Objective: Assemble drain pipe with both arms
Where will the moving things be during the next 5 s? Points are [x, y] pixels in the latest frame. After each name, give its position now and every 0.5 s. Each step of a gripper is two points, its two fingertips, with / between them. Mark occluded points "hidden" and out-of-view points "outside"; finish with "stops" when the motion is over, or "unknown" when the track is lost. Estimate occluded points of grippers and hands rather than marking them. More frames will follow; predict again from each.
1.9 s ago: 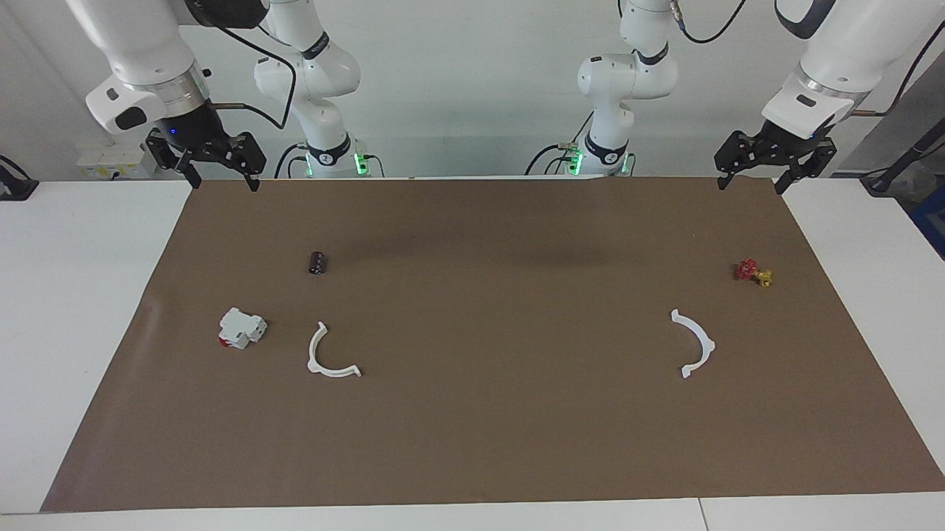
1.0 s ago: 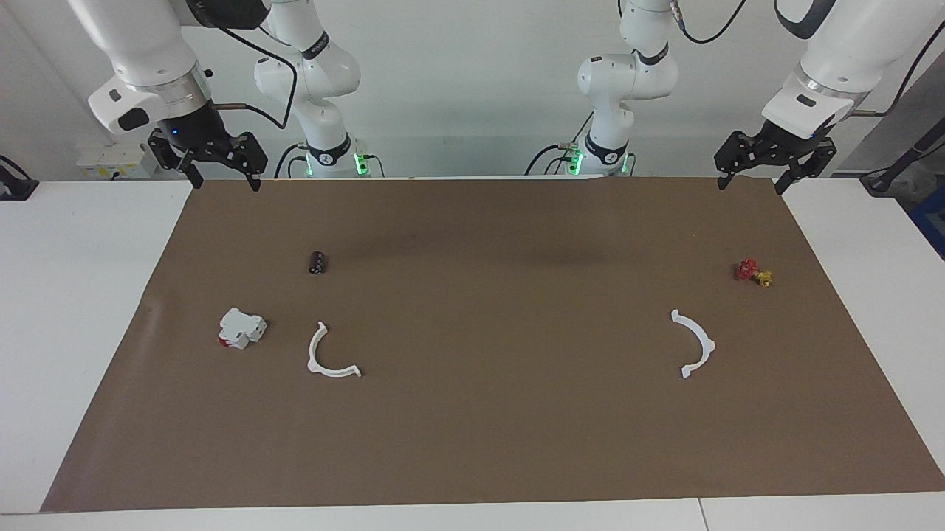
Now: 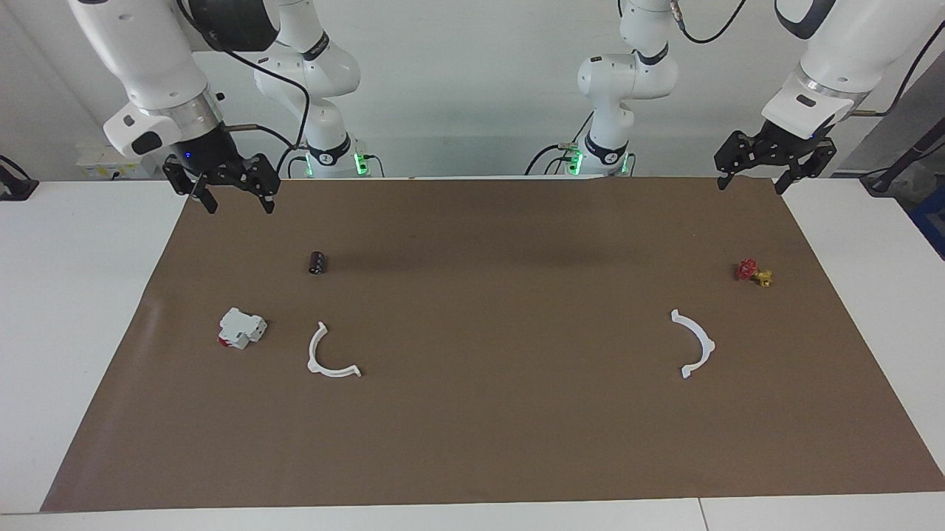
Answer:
white half-ring pipe clamp: [329, 353] [329, 353] [329, 353] [329, 353] [331, 353] [333, 354] [379, 343] [454, 318] [471, 311] stops
robot's left gripper: [726, 184]/[780, 187] [726, 184]/[780, 187] [726, 184]/[780, 187] [726, 184]/[780, 187] [726, 184]/[779, 187] [726, 184]/[779, 187] [726, 184]/[779, 187] [723, 191]/[776, 195] [717, 234]/[767, 236] [709, 290]/[755, 292] [705, 329]/[749, 329]
robot's right gripper: [229, 248]/[280, 249] [271, 326]/[319, 318] [296, 366]/[334, 339] [302, 385]/[334, 361] [307, 382]/[330, 364] [315, 375]/[323, 370] [366, 355]/[375, 351] [443, 326]/[451, 323] [455, 322]/[463, 319] stops

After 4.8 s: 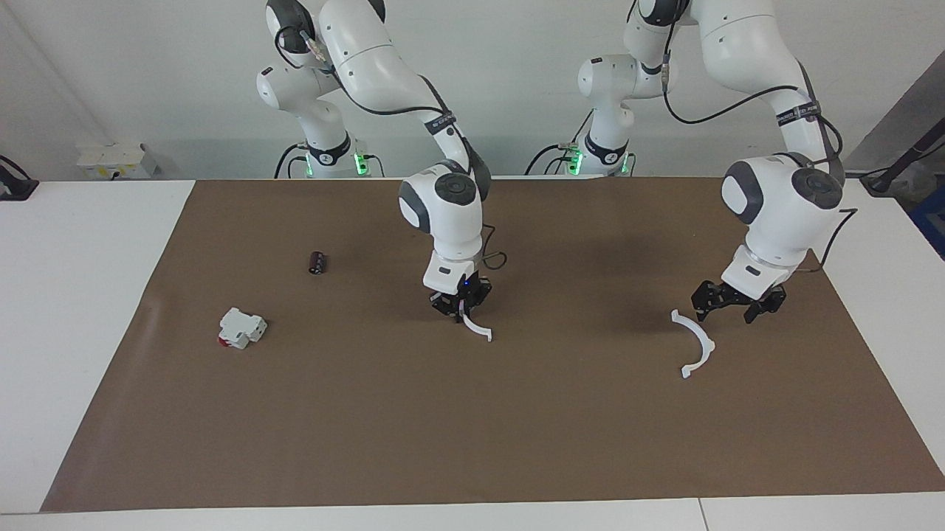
white half-ring pipe clamp: [695, 342] [695, 342] [695, 342] [684, 343] [659, 342] [596, 334] [534, 319] [513, 308] stops
robot's left gripper: [705, 318]/[749, 319] [699, 345]/[740, 345] [696, 346]/[733, 347] [707, 349]/[716, 349] [669, 346]/[678, 347] [592, 337]/[601, 338] [539, 321]/[548, 321] [520, 310]/[528, 310] stops
robot's right gripper: [456, 321]/[464, 318] [446, 319]/[479, 309] [370, 302]/[417, 296] [265, 267]/[315, 272] [192, 202]/[245, 208] [194, 195]/[247, 200] stops

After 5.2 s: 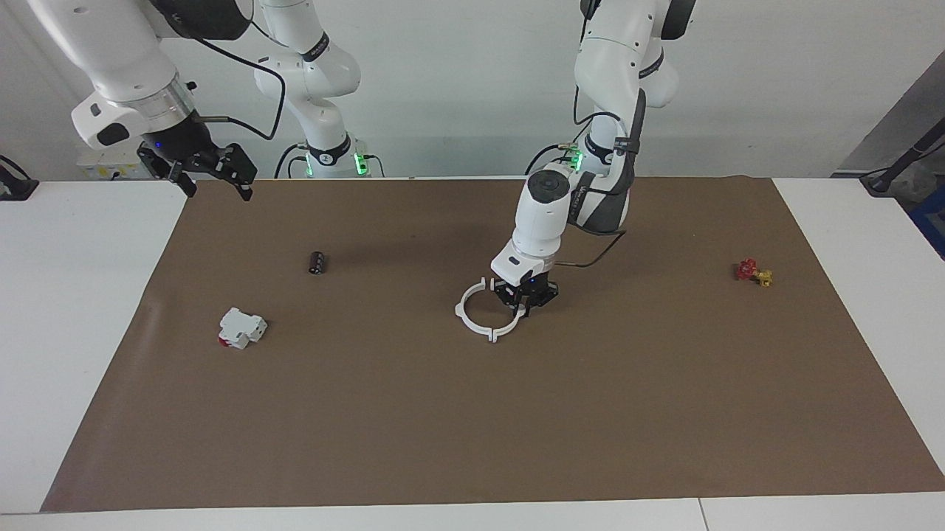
robot's left gripper: [516, 314]/[525, 315] [515, 313]/[523, 314] [513, 313]/[522, 313] [510, 311]/[518, 311] [502, 310]/[526, 310] [498, 308]/[536, 307] [554, 289]/[596, 288] [649, 270]/[694, 273] [723, 225]/[771, 227] [751, 188]/[803, 191] [738, 185]/[788, 189]

